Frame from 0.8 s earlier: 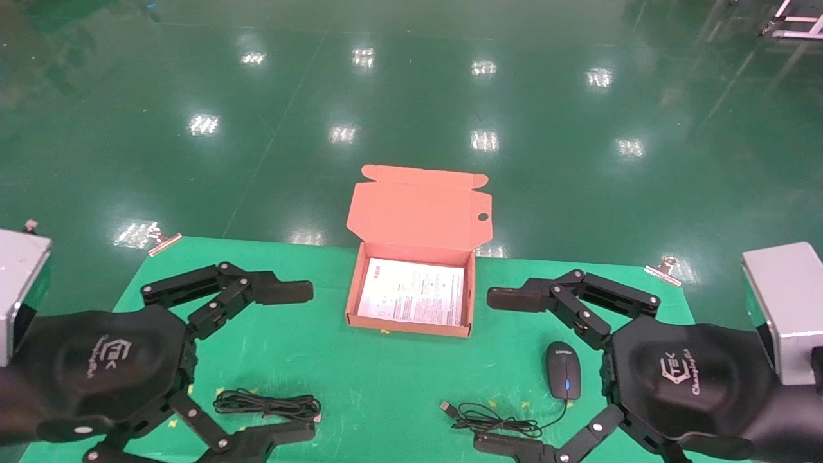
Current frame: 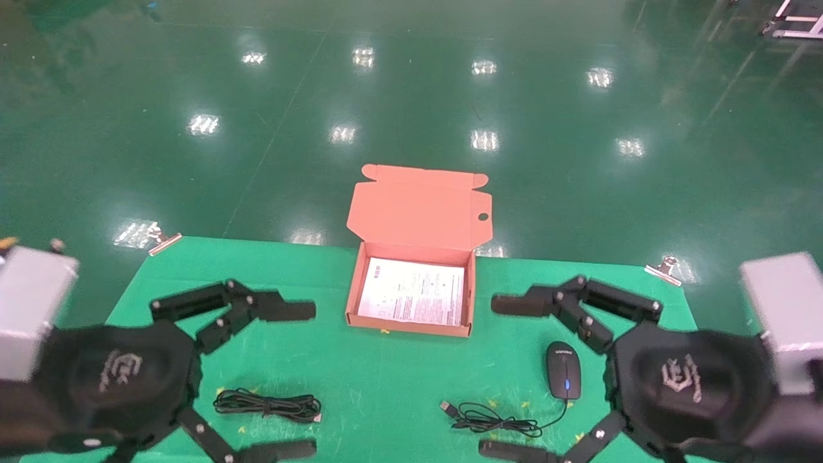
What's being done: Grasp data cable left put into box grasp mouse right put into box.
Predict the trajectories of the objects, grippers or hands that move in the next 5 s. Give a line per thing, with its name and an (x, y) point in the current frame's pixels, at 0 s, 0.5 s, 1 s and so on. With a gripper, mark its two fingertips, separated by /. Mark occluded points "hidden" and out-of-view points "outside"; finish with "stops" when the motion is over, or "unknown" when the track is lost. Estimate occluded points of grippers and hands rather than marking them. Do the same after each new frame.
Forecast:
black coiled data cable: (267, 405) (267, 405) (267, 405) (267, 405) (267, 405) (267, 405) (267, 405) (267, 405) (273, 403) (274, 391) (292, 250)
black wired mouse: (563, 370) (563, 370) (563, 370) (563, 370) (563, 370) (563, 370) (563, 370) (563, 370) (563, 370) (563, 368) (538, 304)
robot's left gripper: (306, 444)/(309, 335) (303, 456)/(312, 372) (275, 431)/(291, 367) (260, 439)/(277, 382) (263, 442)/(268, 389) (260, 434)/(263, 384) (257, 435)/(260, 387) (260, 428)/(262, 392) (262, 417)/(263, 402) (268, 381)/(269, 374) (285, 259)/(285, 252)
robot's right gripper: (499, 440)/(502, 333) outside/(509, 400) outside/(546, 411) outside/(558, 416) outside/(536, 413) (538, 456)/(520, 403) (534, 451)/(518, 401) (529, 444)/(518, 408) (524, 434)/(520, 419) (526, 397)/(525, 393) (520, 249)/(520, 245)

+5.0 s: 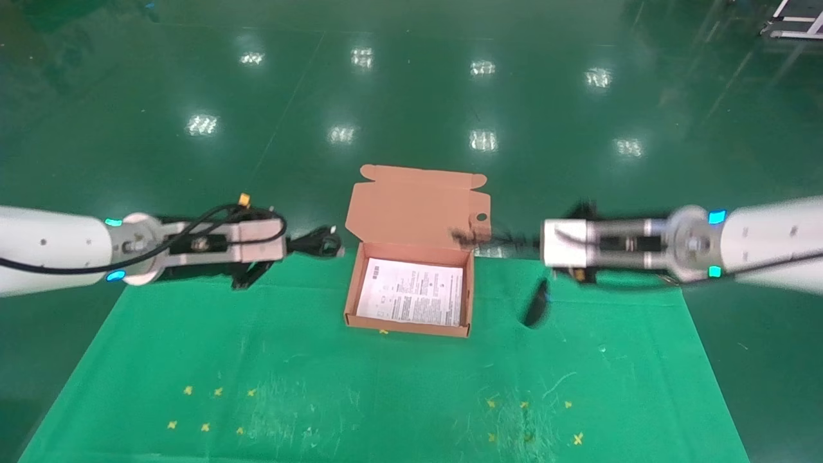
black coiled data cable: (292, 250) (317, 196) (308, 177) (257, 199) (234, 203) (234, 203) (234, 203) (279, 232) (352, 262) (417, 282) (422, 284)
black wired mouse: (538, 304) (489, 236) (444, 201) (419, 224) (406, 267) (392, 297) (395, 298) (401, 304) stops
robot's left gripper: (285, 259)/(285, 252) (308, 183)/(308, 176) (293, 186)/(293, 180) (235, 210)/(234, 203) (217, 214)/(216, 208) (217, 214)/(216, 208) (217, 214)/(216, 208) (242, 228)/(242, 221) (339, 262)/(340, 256) (393, 285)/(393, 279) (398, 290)/(398, 283)
robot's right gripper: (520, 249)/(520, 245) (461, 133)/(461, 129) (436, 138)/(436, 134) (408, 182)/(408, 178) (383, 230)/(383, 226) (374, 258)/(375, 254) (407, 269)/(408, 266) (421, 274)/(423, 267) (476, 260)/(483, 237) (517, 264)/(529, 222) (522, 267)/(537, 217)

